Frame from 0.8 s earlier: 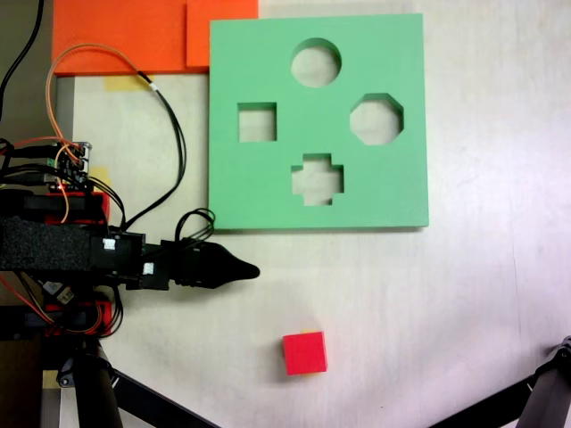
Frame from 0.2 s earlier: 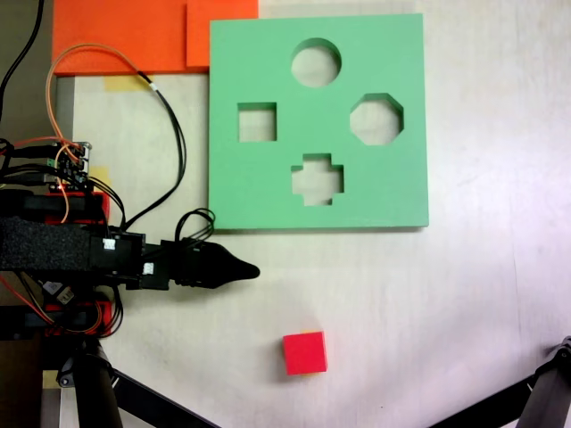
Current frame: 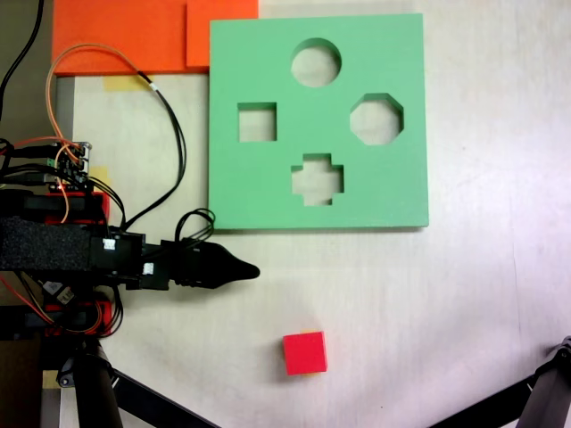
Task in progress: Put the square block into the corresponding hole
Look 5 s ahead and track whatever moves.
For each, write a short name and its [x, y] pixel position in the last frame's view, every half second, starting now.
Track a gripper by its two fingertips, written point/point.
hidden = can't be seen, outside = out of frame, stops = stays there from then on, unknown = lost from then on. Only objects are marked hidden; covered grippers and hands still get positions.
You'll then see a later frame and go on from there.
red square block: [305, 353] [305, 353] [305, 353] [305, 353] [305, 353] [305, 353] hidden [306, 334] [325, 291] [274, 129] [266, 125]
gripper: [263, 268]/[239, 264] [250, 317]/[239, 284] [268, 327]/[253, 281] [309, 345]/[292, 298] [310, 391]/[286, 323] [307, 386]/[285, 323] [308, 371]/[294, 328] [304, 359]/[291, 324] [325, 310]/[311, 272] [281, 156]/[263, 123] [273, 149]/[256, 117]

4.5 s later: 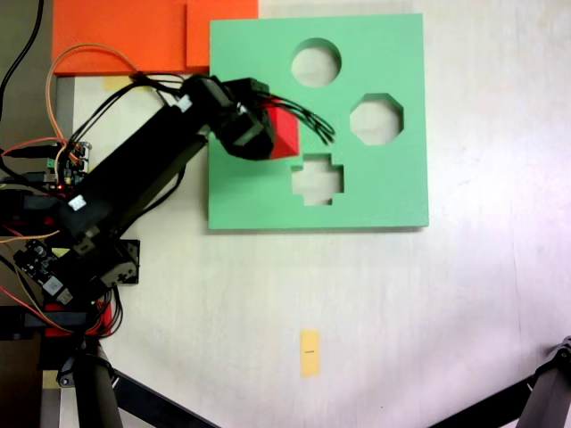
red square block: [274, 129] [266, 125] [258, 122] [252, 118] [252, 112] [254, 116] stops
gripper: [281, 156]/[263, 123] [273, 149]/[256, 117] [261, 150]/[247, 117] [257, 147]/[243, 115] [257, 141]/[242, 111] [265, 154]/[242, 110] [284, 140]/[234, 75] [242, 226]/[220, 200] [298, 243]/[282, 237] [262, 238]/[238, 243] [262, 238]/[238, 242]

